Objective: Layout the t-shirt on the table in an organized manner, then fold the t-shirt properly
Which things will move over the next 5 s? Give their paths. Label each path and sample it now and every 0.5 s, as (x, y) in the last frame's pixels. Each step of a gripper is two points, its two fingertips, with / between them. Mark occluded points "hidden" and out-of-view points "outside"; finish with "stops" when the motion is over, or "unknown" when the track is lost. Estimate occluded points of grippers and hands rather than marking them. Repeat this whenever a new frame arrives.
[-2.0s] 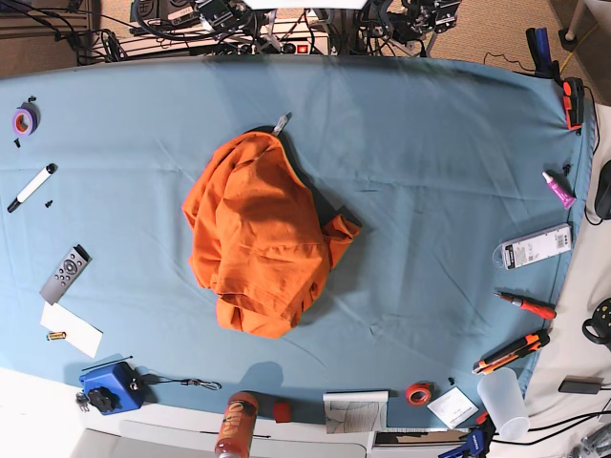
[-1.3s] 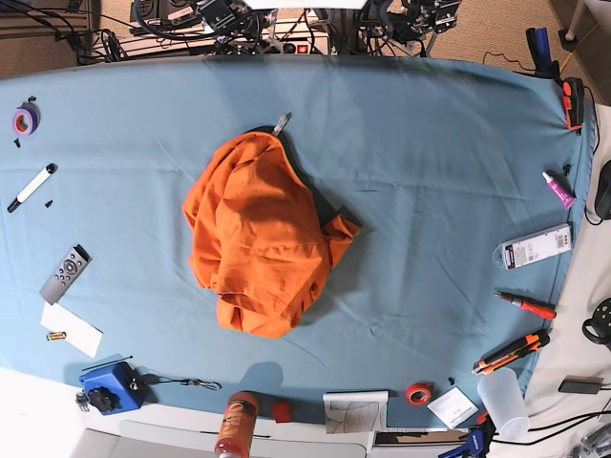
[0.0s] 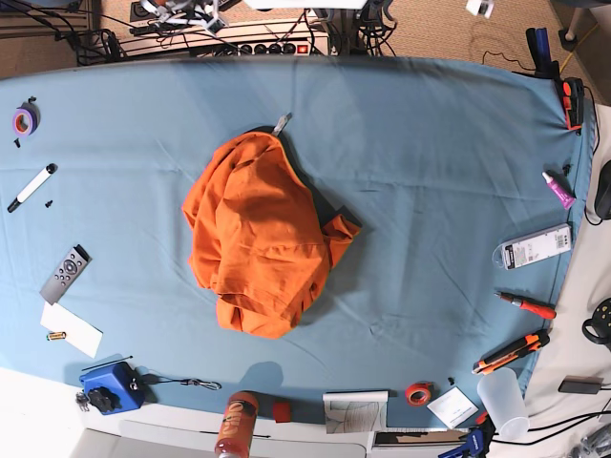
orange t-shirt: (262, 239) (262, 239) (262, 239) (262, 239) (262, 239) (262, 239) (262, 239) (262, 240) (264, 245) (259, 261) (240, 278)
robot's left gripper: outside outside (433, 8)/(432, 7) (427, 81)/(427, 80) (444, 144)/(425, 131) (449, 156)/(430, 143) (449, 156)/(430, 143) (460, 163)/(440, 151) (459, 163)/(439, 151) (459, 163)/(439, 151) (439, 172)/(420, 158)
robot's right gripper: outside outside (185, 20)/(184, 20) (184, 85)/(184, 86) (189, 116)/(167, 130) (202, 124)/(188, 147) (229, 134)/(220, 159) (243, 123)/(237, 147) (268, 145)/(268, 146) (264, 246)/(263, 247) (109, 301)/(108, 301)

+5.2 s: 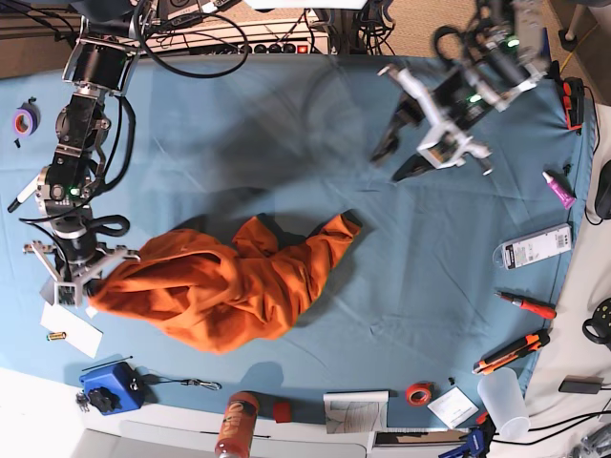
orange t-shirt: (232, 284) (231, 280) (230, 280) (229, 281) (240, 279) (267, 272) (321, 247) (329, 240) stops
robot's left gripper: (399, 183)/(380, 168) (346, 234)/(327, 216) (351, 259)/(331, 233) (340, 260)/(327, 244) (366, 281)/(363, 279) (447, 267)/(444, 266) (515, 234)/(512, 234) (521, 231)/(517, 230) (520, 231)/(516, 230) (514, 231)/(510, 231) (513, 232)/(509, 231)
robot's right gripper: (96, 285)/(95, 285) (90, 270)/(89, 269) (90, 269)/(89, 269) (90, 267)/(89, 267) (81, 290)/(80, 289) (91, 299)/(90, 299) (92, 303)/(91, 302) (95, 281)/(89, 280) (155, 220)/(141, 221) (196, 170)/(174, 174) (219, 175)/(198, 181)

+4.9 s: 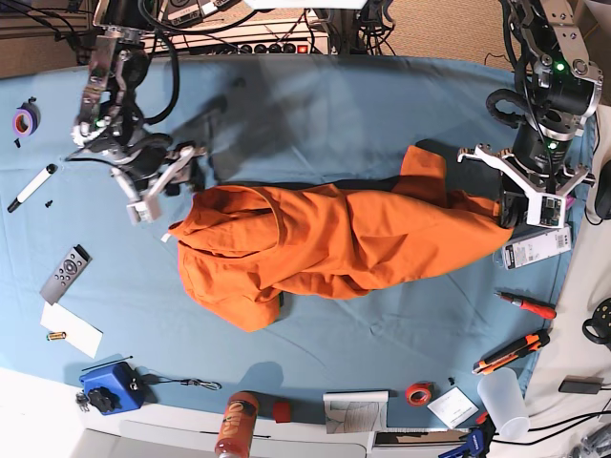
orange t-shirt: (329, 240) (329, 240) (331, 240) (336, 227) (329, 248) (327, 257) stops
robot's left gripper: (513, 231)/(509, 231) (513, 232)/(509, 231) (512, 229)/(508, 229) (512, 219)/(508, 219) (508, 241)/(504, 241) (503, 264)/(500, 264) (503, 263)/(499, 263) (499, 265)/(496, 265) (499, 265)/(496, 265) (499, 265)/(496, 265) (494, 251)/(491, 251)
robot's right gripper: (207, 177)/(186, 181) (225, 198)/(213, 202) (227, 210)/(224, 211) (200, 200)/(197, 201) (177, 289)/(174, 289) (198, 299)/(189, 298) (157, 329)/(144, 328) (221, 249)/(209, 252) (255, 259)/(240, 262) (247, 274)/(246, 274) (197, 314)/(196, 314)

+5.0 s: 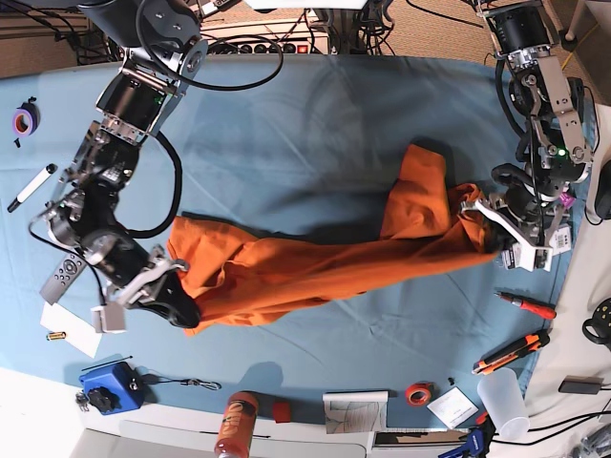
orange t-shirt: (327, 256) (334, 252) (345, 243) (373, 226) (388, 232) (368, 247) (356, 263) (336, 284) (338, 272) (318, 266) (298, 265)
robot's left gripper: (496, 254)/(493, 254) (519, 258)/(515, 258) (549, 232)/(545, 232) outside outside (588, 291)/(584, 291) (594, 310)/(590, 310) outside outside (553, 334)/(549, 334) (443, 357)/(440, 357)
robot's right gripper: (200, 313)/(199, 314) (156, 313)/(155, 313) (151, 316)/(150, 317) (178, 293)/(176, 294) (169, 325)/(167, 326) (145, 337)/(143, 338) (131, 343)/(129, 344) (79, 378)/(77, 379) (64, 398)/(62, 399) (84, 369)/(83, 369) (117, 327)/(116, 326)

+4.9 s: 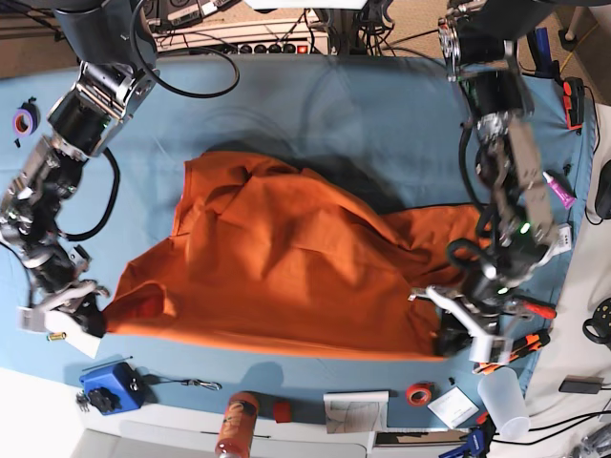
orange t-shirt: (298, 264) (296, 266) (305, 263) (305, 263) (305, 263) (305, 263) (307, 264) (310, 267) (317, 276) (326, 281) (325, 281)
robot's left gripper: (451, 359)/(448, 359) (413, 393)/(386, 385) (409, 387)/(386, 381) (473, 369)/(461, 367) (513, 254)/(501, 252) (520, 195)/(497, 193) (518, 189)/(496, 186) (516, 190)/(494, 187) (516, 191)/(494, 189) (516, 192)/(494, 189) (512, 190)/(490, 187)
robot's right gripper: (108, 329)/(107, 329) (131, 370)/(119, 368) (135, 377)/(123, 375) (134, 312)/(121, 314) (192, 193)/(183, 197) (221, 154)/(210, 160) (241, 155)/(239, 157) (224, 208)/(222, 210) (196, 278)/(194, 278) (206, 294)/(199, 294) (139, 339)/(128, 340)

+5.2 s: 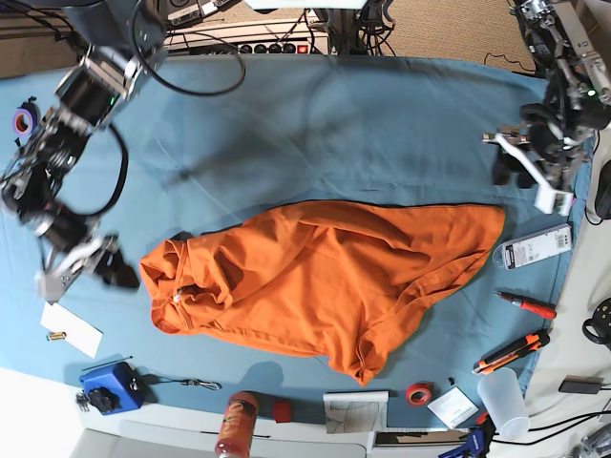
orange t-shirt: (325, 281) (325, 281) (325, 281) (325, 280) (325, 280) (326, 280) (311, 276) (306, 271) (305, 270) (297, 255) (288, 234)
robot's left gripper: (520, 189)/(498, 187) (593, 188)/(572, 191) (592, 189)/(572, 191) (591, 190)/(571, 193) (589, 193)/(568, 195) (588, 192)/(568, 195) (566, 201)/(545, 200) (501, 207)/(473, 203) (481, 210)/(459, 211) (482, 194)/(481, 194) (497, 142)/(495, 142)
robot's right gripper: (141, 284)/(131, 284) (176, 215)/(164, 215) (216, 249)/(203, 251) (210, 255)/(196, 258) (223, 253)/(211, 253) (224, 252)/(222, 252) (149, 271)/(147, 271) (154, 214)/(152, 214) (153, 212)/(151, 212) (123, 203)/(121, 203) (121, 146)/(119, 147)

